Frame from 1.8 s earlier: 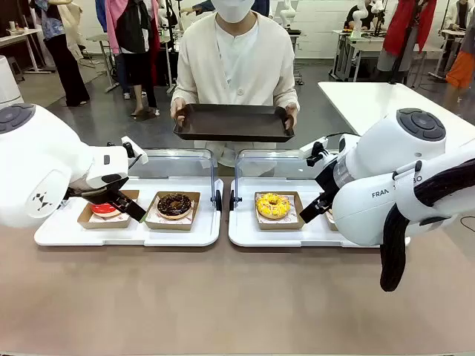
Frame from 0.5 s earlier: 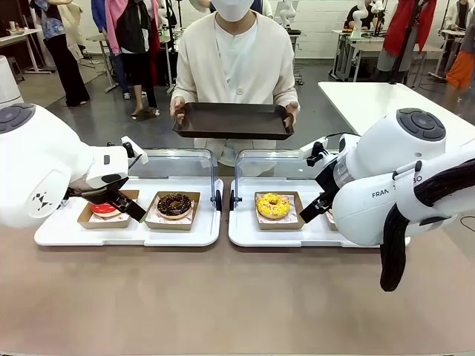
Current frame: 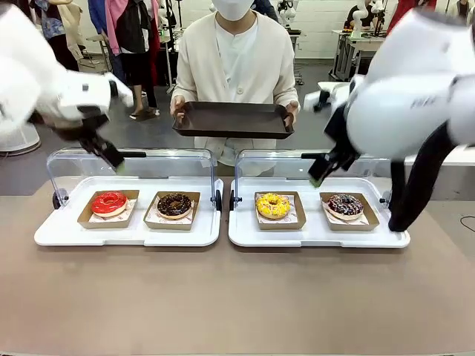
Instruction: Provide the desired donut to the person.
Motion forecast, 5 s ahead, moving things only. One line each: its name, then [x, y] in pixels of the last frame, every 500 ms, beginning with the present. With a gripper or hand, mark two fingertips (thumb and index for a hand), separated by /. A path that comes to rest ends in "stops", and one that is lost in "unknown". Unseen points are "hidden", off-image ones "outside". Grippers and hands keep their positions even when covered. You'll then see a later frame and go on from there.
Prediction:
hand on the left: [180, 105]/[181, 120] [180, 104]/[183, 119] [181, 104]/[183, 119] [183, 105]/[184, 119] [183, 104]/[185, 119] [182, 104]/[184, 119] [182, 104]/[184, 118] [180, 104]/[181, 117] [165, 106]/[164, 121] [132, 111]/[126, 131] [105, 115]/[95, 140]
robot's left gripper: [123, 177]/[98, 159] [108, 117]/[79, 97] [109, 125]/[81, 106] [111, 120]/[88, 103] [74, 91]/[75, 87] [13, 98]/[24, 97] outside outside outside stops
robot's right gripper: [340, 174]/[312, 189] [372, 120]/[338, 135] [368, 127]/[335, 142] [369, 123]/[344, 135] [414, 127]/[429, 135] outside outside outside outside stops

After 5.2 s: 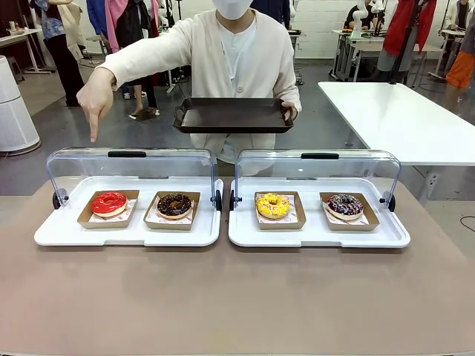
robot's left gripper: outside outside outside outside/[5, 134] [15, 235]/[50, 204] [49, 238]/[74, 208] [54, 238]/[77, 210] [54, 238]/[78, 210] [55, 237]/[78, 210] [66, 238]/[86, 213] [71, 243]/[89, 219]

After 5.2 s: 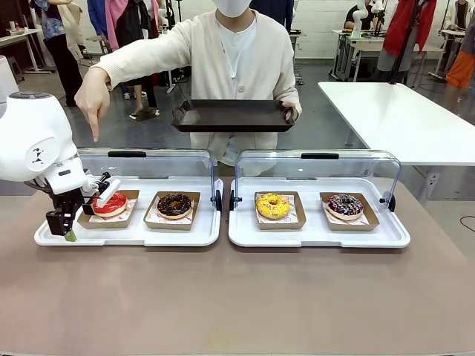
red glazed donut in cardboard box: [108, 208] [108, 208] [109, 208] [109, 208] [109, 207] [109, 206] [103, 205] [82, 186] [84, 148] [85, 145] [87, 145]
black serving tray: [233, 116] [233, 116] [233, 116] [232, 117] [232, 117] [233, 117] [234, 118] [233, 120] [231, 117] [229, 113] [223, 119]
hand on the left: [102, 116]/[96, 141] [102, 116]/[96, 141] [102, 117]/[95, 142] [103, 119]/[94, 143] [104, 121]/[96, 143] [117, 115]/[109, 130] [165, 110]/[164, 121] [174, 108]/[177, 122] [173, 105]/[176, 119] [166, 99]/[172, 114] [148, 102]/[153, 119]
hand on the right: [290, 106]/[286, 119] [290, 107]/[286, 119] [290, 107]/[286, 119] [290, 107]/[286, 120] [290, 108]/[286, 120] [291, 108]/[288, 121] [292, 109]/[289, 122] [291, 111]/[288, 124] [290, 108]/[287, 122] [291, 102]/[289, 117] [302, 108]/[296, 124]
robot's left gripper: [72, 241]/[90, 217] [73, 238]/[91, 214] [75, 237]/[92, 214] [83, 230]/[86, 225] [84, 227]/[86, 225] [85, 223]/[86, 222] [76, 225]/[77, 225] [48, 203]/[48, 202] [46, 163]/[47, 162] [48, 159]/[49, 158] [49, 158]/[50, 158]

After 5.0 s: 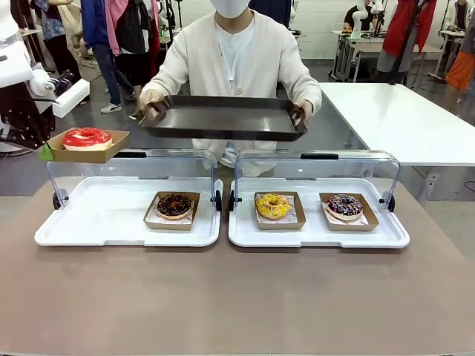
red glazed donut in cardboard box: [87, 145] [87, 139] [90, 109] [141, 106] [168, 116] [173, 122] [172, 124] [172, 126] [171, 127] [171, 129] [174, 126]
black serving tray: [223, 119] [217, 136] [217, 138] [216, 136] [215, 134] [214, 134] [213, 135] [214, 134] stops
hand on the left: [148, 102]/[153, 119] [137, 120]/[148, 134] [137, 122]/[148, 136] [135, 121]/[146, 135] [134, 120]/[145, 135] [134, 120]/[144, 136] [134, 120]/[143, 136] [134, 120]/[143, 136] stops
hand on the right: [302, 108]/[296, 124] [303, 121]/[295, 140] [304, 122]/[295, 142] [301, 120]/[293, 140] [300, 119]/[292, 138] [299, 119]/[290, 138] [298, 119]/[289, 138] [298, 119]/[289, 138] [296, 119]/[288, 138] [295, 119]/[288, 137] [297, 116]/[290, 134]
robot's left gripper: [49, 158]/[50, 158] [49, 158]/[50, 158] [52, 123]/[53, 122] [105, 100]/[106, 100] [145, 123]/[146, 123] [152, 130]/[152, 130] [152, 132]/[154, 128] [148, 132]/[155, 123] [144, 130]/[154, 118] [124, 124]/[139, 112] [56, 138]/[77, 119]

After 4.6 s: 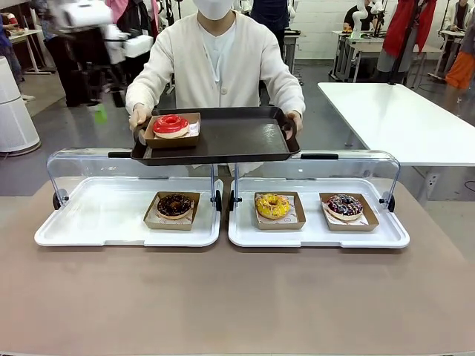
red glazed donut in cardboard box: [171, 130] [174, 125] [186, 117] [192, 117] [193, 120] [192, 120] [192, 121] [192, 120] stops
black serving tray: [216, 136] [217, 131] [224, 123] stops
hand on the left: [133, 126]/[143, 140] [136, 122]/[145, 136] [154, 112]/[160, 126] [164, 111]/[168, 125] [164, 114]/[170, 128] [163, 115]/[169, 129] [163, 116]/[169, 129] [163, 115]/[169, 129] [163, 115]/[168, 129] stops
hand on the right: [295, 119]/[288, 137] [298, 115]/[290, 133] [292, 111]/[287, 126] [288, 114]/[284, 127] [285, 117]/[282, 129] [284, 117]/[281, 130] [283, 117]/[281, 130] [283, 117]/[281, 129] [292, 112]/[290, 129] [330, 94]/[329, 111] [358, 114]/[364, 128]
robot's left gripper: [109, 122]/[127, 109] [50, 144]/[70, 125] [41, 159]/[60, 138] [41, 159]/[60, 138] [32, 153]/[58, 138] outside/[0, 117] outside outside outside outside outside

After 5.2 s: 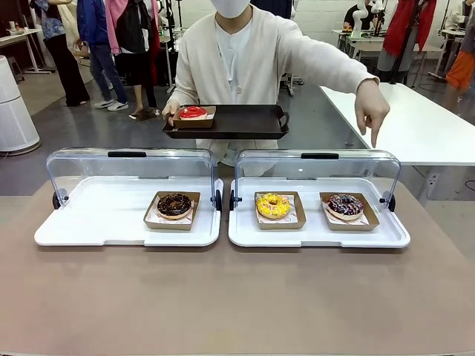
red glazed donut in cardboard box: [194, 116] [191, 114] [188, 115] [184, 116] [180, 117] [189, 119] [192, 120] [193, 120] [193, 118] stops
black serving tray: [226, 122] [223, 120] [220, 120] [216, 121] [213, 122] [220, 125] [224, 126] [225, 126] [224, 125] stops
hand on the left: [166, 112]/[171, 125] [164, 111]/[170, 123] [160, 112]/[166, 123] [156, 113]/[162, 125] [151, 114]/[158, 126] [160, 114]/[165, 128] [163, 115]/[169, 127] stops
hand on the right: [363, 134]/[373, 147] [360, 131]/[371, 149] [358, 129]/[368, 148] [356, 126]/[366, 146] [353, 124]/[364, 144] [361, 127]/[368, 148] [361, 127]/[367, 149] [360, 127]/[365, 148] [359, 126]/[365, 147] [356, 126]/[362, 148] [354, 128]/[360, 149]
robot's right gripper: outside outside outside outside [467, 141]/outside [421, 160]/[432, 178] [411, 170]/[421, 189] [412, 168]/[422, 186] [384, 189]/[398, 212] [369, 200]/[381, 228] [360, 207]/[371, 231]

